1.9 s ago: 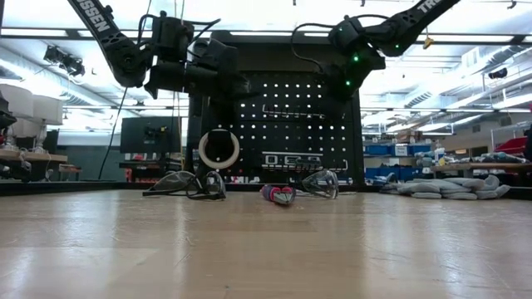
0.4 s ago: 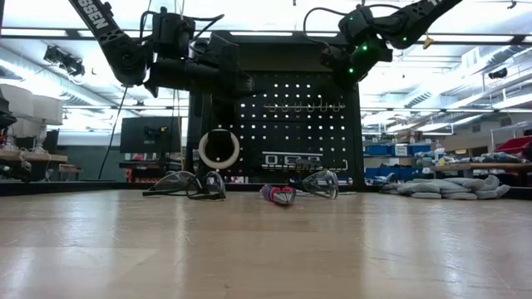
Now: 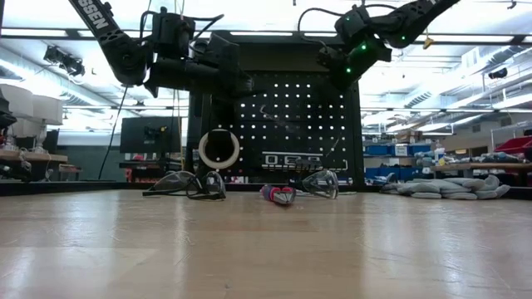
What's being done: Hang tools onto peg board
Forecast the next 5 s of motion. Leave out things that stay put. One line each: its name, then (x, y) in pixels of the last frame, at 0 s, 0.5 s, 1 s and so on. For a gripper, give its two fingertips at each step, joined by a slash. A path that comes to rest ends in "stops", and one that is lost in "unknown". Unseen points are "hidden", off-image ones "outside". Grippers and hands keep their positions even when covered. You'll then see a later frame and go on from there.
robot's left gripper: (266, 88)/(267, 87) (268, 88)/(269, 86) (278, 81)/(280, 79) (287, 98)/(290, 98) (293, 108)/(300, 106) (282, 82)/(289, 80) (264, 67)/(270, 64) (223, 68)/(230, 64) (212, 69)/(218, 65) stops
robot's right gripper: (316, 102)/(321, 99) (300, 84)/(305, 81) (307, 22)/(315, 21) (338, 48)/(348, 49) (355, 64)/(364, 65) (323, 61)/(328, 64) (293, 87)/(299, 91) (283, 111)/(290, 114) (290, 119)/(296, 125) (299, 123)/(305, 130) (295, 131)/(302, 135)

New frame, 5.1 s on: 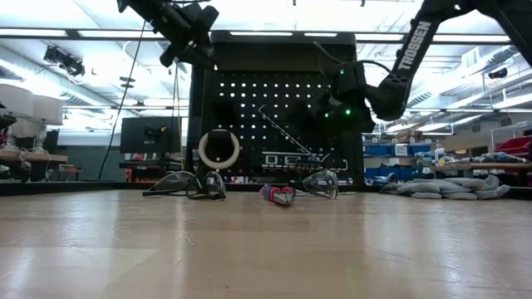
metal wire multi-ring tool holder: (293, 138) (293, 138) (293, 138) (293, 138) (292, 139) (291, 140) (291, 140) (291, 140) (297, 132) (302, 122) (291, 140)
robot's left gripper: (215, 68)/(221, 64) (215, 68)/(221, 64) (218, 68)/(223, 63) (218, 68)/(223, 63) (218, 68)/(223, 63) (218, 68)/(223, 63) (218, 68)/(223, 63) (218, 68)/(223, 63) (218, 68)/(223, 62) (219, 67)/(224, 62) (229, 68)/(234, 62)
robot's right gripper: (292, 134)/(299, 139) (297, 136)/(303, 140) (302, 143)/(309, 147) (309, 146)/(316, 149) (308, 152)/(315, 155) (304, 147)/(310, 149) (304, 152)/(310, 154) (310, 156)/(310, 156) (316, 139)/(316, 139) (322, 118)/(322, 118) (310, 95)/(310, 95)

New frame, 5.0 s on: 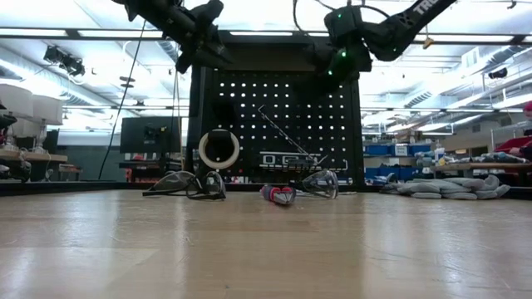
metal wire multi-ring tool holder: (291, 140) (291, 140) (291, 140) (291, 140) (291, 140) (291, 140) (293, 137) (297, 134) (300, 130) (303, 120) (304, 110)
robot's left gripper: (229, 68)/(234, 62) (243, 80)/(247, 75) (297, 110)/(303, 102) (301, 124)/(309, 117) (300, 131)/(308, 122) (291, 136)/(305, 127) (280, 134)/(293, 124) (282, 130)/(289, 125) (288, 123)/(288, 123) (288, 114)/(289, 113) (287, 105)/(287, 105)
robot's right gripper: (310, 95)/(310, 95) (310, 107)/(312, 108) (345, 57)/(346, 58) (364, 42)/(366, 43) (356, 39)/(359, 40) (357, 39)/(360, 41) (356, 39)/(359, 40) (368, 32)/(371, 33) (375, 33)/(376, 34) (384, 36)/(385, 36) (367, 50)/(367, 51)

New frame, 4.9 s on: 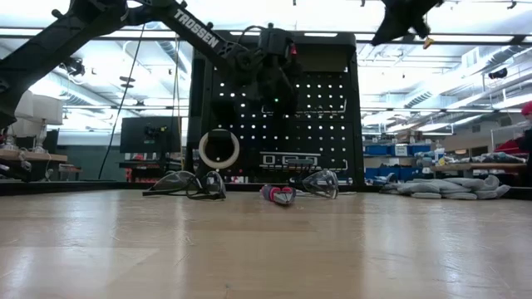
robot's left gripper: (287, 106)/(287, 106) (287, 104)/(287, 103) (290, 102)/(290, 102) (294, 102)/(295, 101) (298, 103)/(300, 99) (297, 107)/(300, 103) (296, 106)/(299, 103) (296, 106)/(299, 103) (296, 105)/(301, 102) stops
robot's right gripper: (371, 45)/(372, 45) (348, 67)/(350, 69) (350, 25)/(354, 27) (326, 46)/(328, 47) (335, 92)/(337, 95) (331, 100)/(335, 105) (335, 91)/(339, 98) (335, 103)/(339, 110) (335, 102)/(339, 108) (341, 106)/(344, 109) (340, 108)/(342, 109)

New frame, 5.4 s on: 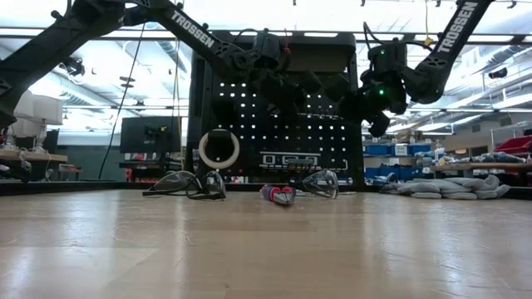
robot's left gripper: (298, 109)/(303, 106) (297, 109)/(301, 105) (295, 106)/(300, 103) (297, 101)/(302, 98) (308, 82)/(313, 78) (311, 75)/(316, 71) (309, 75)/(314, 72) (305, 61)/(310, 57) (283, 63)/(288, 60) (280, 62)/(285, 59) (252, 54)/(256, 50)
robot's right gripper: (340, 115)/(342, 116) (341, 113)/(343, 114) (341, 110)/(343, 112) (340, 106)/(342, 107) (340, 105)/(342, 107) (342, 102)/(343, 103) (335, 107)/(337, 108) (329, 105)/(333, 108) (325, 109)/(330, 112) (322, 115)/(328, 120) (305, 105)/(311, 109)

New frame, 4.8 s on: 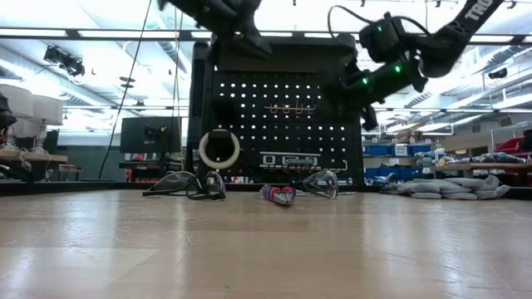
robot's left gripper: (268, 56)/(273, 52) (234, 68)/(238, 64) (220, 103)/(224, 99) (234, 90)/(236, 86) (234, 68)/(237, 62) (234, 61)/(236, 52) (233, 65)/(235, 59) (221, 98)/(222, 93) (208, 116)/(209, 113) (199, 128)/(201, 124) (197, 128)/(199, 125)
robot's right gripper: (313, 116)/(319, 121) (282, 95)/(288, 97) (249, 111)/(253, 113) (256, 99)/(259, 100) (256, 109)/(259, 110) (253, 107)/(257, 110) (264, 125)/(267, 125) (268, 136)/(273, 134) (252, 141)/(257, 138) (251, 147)/(255, 143) (268, 153)/(272, 149)

